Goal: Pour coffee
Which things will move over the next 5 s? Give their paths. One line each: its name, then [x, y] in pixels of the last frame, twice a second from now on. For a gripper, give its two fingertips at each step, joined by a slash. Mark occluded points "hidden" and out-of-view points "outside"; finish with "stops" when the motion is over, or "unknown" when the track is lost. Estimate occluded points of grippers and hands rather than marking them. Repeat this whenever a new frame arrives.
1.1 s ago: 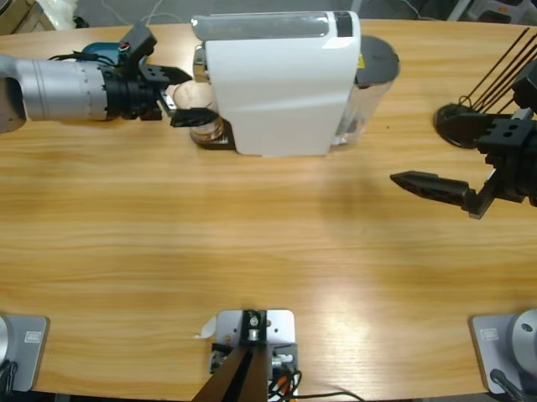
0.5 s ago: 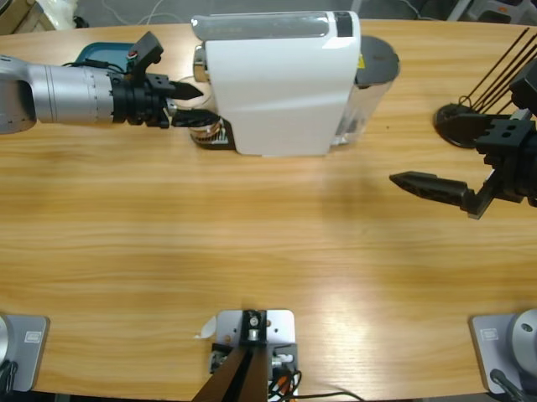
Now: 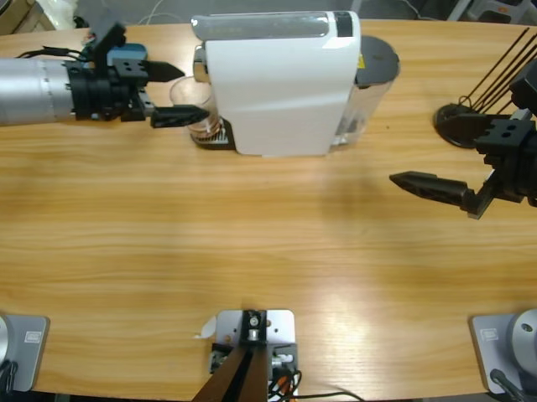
clear glass cup: [196, 109] [196, 109] [196, 109] [192, 106] [169, 92] [145, 78] [119, 67] [85, 70] [79, 69] stops
robot's left gripper: [170, 73]/[192, 113] [154, 76]/[180, 111] [173, 78]/[196, 110] [188, 95]/[188, 95] [188, 97]/[188, 97] [176, 97]/[176, 97] [84, 47]/[84, 47] [54, 51]/[54, 51] [45, 56]/[81, 54] outside/[40, 16] outside
robot's right gripper: [411, 180]/[452, 130] [411, 180]/[453, 130] [405, 183]/[446, 134] [405, 183]/[446, 134] [405, 183]/[446, 134] [405, 183]/[446, 134] [405, 183]/[446, 134] [405, 183]/[446, 134] [402, 185]/[443, 136] [402, 184]/[443, 135] [416, 172]/[462, 126]

